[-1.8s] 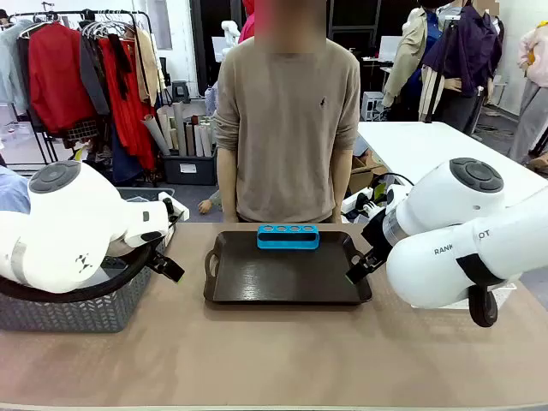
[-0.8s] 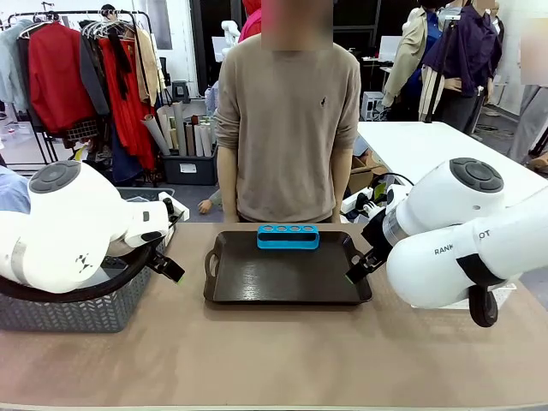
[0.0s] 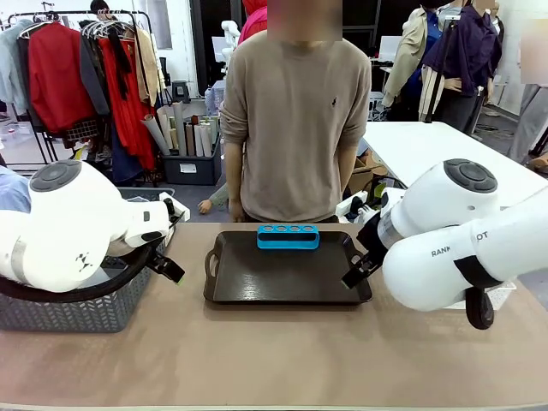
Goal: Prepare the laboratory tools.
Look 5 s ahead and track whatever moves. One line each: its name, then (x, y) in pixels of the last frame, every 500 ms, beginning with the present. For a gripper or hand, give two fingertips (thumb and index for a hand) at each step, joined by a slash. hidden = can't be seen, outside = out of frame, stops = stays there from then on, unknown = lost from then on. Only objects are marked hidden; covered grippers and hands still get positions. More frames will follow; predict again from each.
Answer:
human hand: outside outside outside outside outside outside outside outside (348, 222)/(356, 228) (373, 228)/(383, 233) (413, 238)/(427, 243)
robot's left gripper: (178, 281)/(152, 263) (182, 270)/(157, 253) (166, 253)/(150, 234) (163, 250)/(149, 232) (159, 243)/(146, 223) (127, 197)/(118, 176) (109, 156)/(96, 137) (101, 140)/(87, 122) (102, 140)/(88, 121) (98, 123)/(83, 103) (98, 124)/(83, 105)
robot's right gripper: (373, 264)/(347, 284) (351, 272)/(326, 292) (357, 244)/(336, 260) (368, 229)/(349, 243) (368, 220)/(351, 235) (392, 163)/(379, 173) (418, 120)/(409, 128) (444, 107)/(438, 113) stops

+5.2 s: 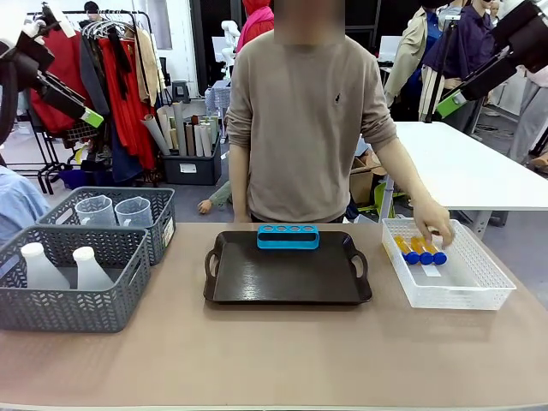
yellow test tube with blue cap: (433, 250) (424, 232) (397, 187) (350, 136) (315, 83) (297, 23) (295, 3) hidden hidden hidden (308, 116)
human hand: (429, 241)/(444, 247) (424, 231)/(437, 240) (400, 174)/(411, 183) (350, 128)/(357, 122) (318, 71)/(318, 57) (306, 13)/(308, 9) outside outside outside outside (308, 103)/(310, 96)
robot's left gripper: (98, 123)/(83, 104) (97, 122)/(82, 103) (80, 126)/(62, 103) (69, 148)/(47, 127) (75, 155)/(53, 136) (83, 196)/(61, 180) (90, 216)/(60, 207) (97, 215)/(66, 209) (95, 218)/(64, 212) (97, 225)/(68, 219) (97, 230)/(70, 224)

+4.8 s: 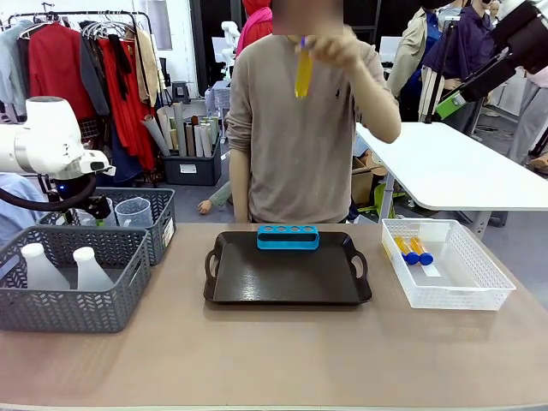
yellow test tube with blue cap: (304, 67) (314, 190) (311, 216) (309, 227) stops
yellow test tube with blue cap: (420, 250) (420, 250) (420, 250) (420, 250) (420, 250) (420, 250) (420, 250) (416, 242) (392, 201) (359, 147) (303, 52)
clear plastic measuring cup: (96, 217) (97, 217) (93, 212) (85, 186) (82, 134) (82, 95) (82, 81) (94, 85) (135, 90) (180, 100) (230, 130)
human hand: (308, 54)/(303, 42) (308, 176)/(319, 177) (307, 200)/(314, 204) (309, 201)/(323, 214) (326, 195)/(341, 207) (349, 191)/(360, 200) (379, 207)/(390, 217) (410, 237)/(423, 246) (388, 191)/(400, 198) (358, 134)/(366, 135) (308, 53)/(306, 36)
robot's left gripper: (99, 228)/(70, 222) (91, 231)/(72, 227) (82, 228)/(77, 227) (73, 201)/(68, 200) (62, 145)/(57, 143) (60, 97)/(57, 94) (55, 87)/(53, 84) (60, 88)/(58, 85) (93, 83)/(93, 80) (147, 98)/(147, 96) (208, 131)/(209, 128)

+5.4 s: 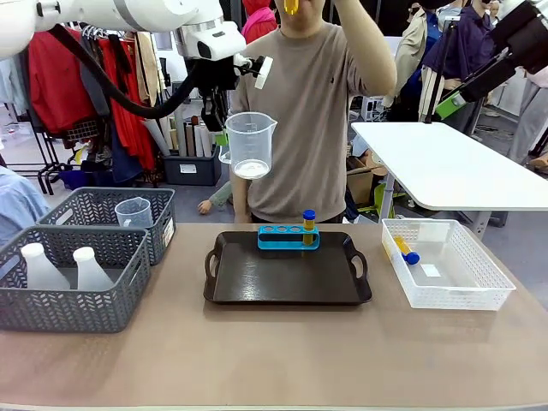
yellow test tube with blue cap: (291, 2) hidden hidden (296, 90) (295, 177) (294, 214) (295, 228) stops
clear plastic measuring cup: (249, 145) (250, 145) (262, 157) (269, 166) (258, 164) (248, 164) (264, 178) (309, 220) (324, 228) (323, 231) (322, 244)
human hand: outside outside outside (297, 77)/(296, 62) (296, 164)/(298, 161) (290, 193)/(301, 204) (299, 201)/(314, 216) (348, 205)/(356, 212) (369, 200)/(378, 207) (401, 221)/(414, 226) (408, 247)/(423, 255)
robot's left gripper: (223, 144)/(224, 140) (223, 143)/(224, 140) (234, 149)/(235, 146) (249, 172)/(250, 169) (229, 161)/(231, 158) (218, 160)/(220, 157) (235, 173)/(237, 170) (285, 215)/(286, 212) (301, 219)/(303, 216) (299, 223)/(301, 220) (299, 243)/(300, 240)

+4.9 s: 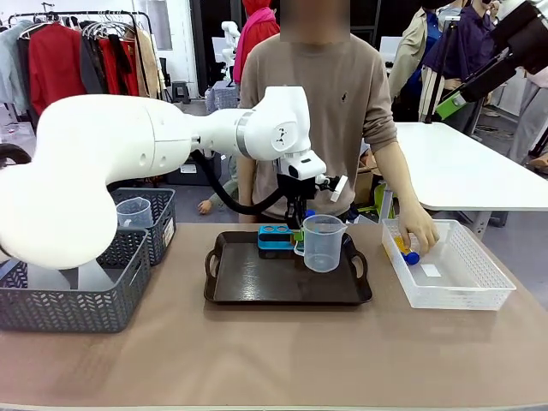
yellow test tube with blue cap: (406, 250) (408, 249) (414, 238) (385, 195) (330, 126) (305, 56) (302, 15) hidden hidden hidden hidden
clear plastic measuring cup: (322, 242) (322, 250) stops
human hand: (408, 246)/(423, 254) (408, 250)/(422, 257) (411, 237)/(424, 242) (381, 187)/(393, 191) (328, 116)/(333, 108) (307, 48)/(306, 36) (307, 9)/(304, 0) outside outside outside outside
robot's left gripper: (299, 240)/(301, 237) (300, 248)/(301, 245) (300, 250)/(302, 247) (298, 248)/(302, 235) (293, 240)/(298, 220) (285, 226)/(291, 207) (259, 189)/(261, 170) (227, 161)/(224, 143) (229, 162)/(226, 144) (209, 138)/(200, 120) (132, 141)/(107, 125)

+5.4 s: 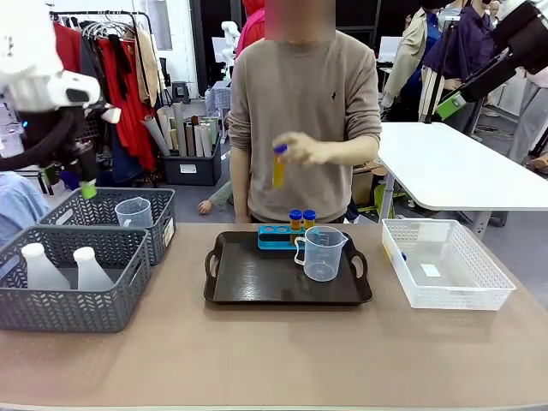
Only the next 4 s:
yellow test tube with blue cap: (279, 166) (281, 210) (283, 214) (282, 223) (282, 228) stops
white plastic conical flask: (44, 275) (44, 275) (44, 275) (44, 275) (44, 275) (44, 275) (44, 275) (44, 275) (43, 261)
human hand: (282, 157)/(275, 144) (277, 195)/(284, 200) (280, 199)/(288, 207) (282, 198)/(295, 213) (329, 207)/(339, 220) (359, 212)/(365, 221) (357, 210)/(363, 219) (389, 227)/(403, 231) (399, 246)/(411, 254)
robot's left gripper: (88, 195)/(56, 183) (83, 216)/(51, 207) (72, 219)/(39, 211) (58, 240)/(23, 236) (50, 247)/(12, 247) (51, 252)/(12, 253) (49, 258)/(16, 258) (42, 260)/(25, 261) (41, 252)/(24, 252)

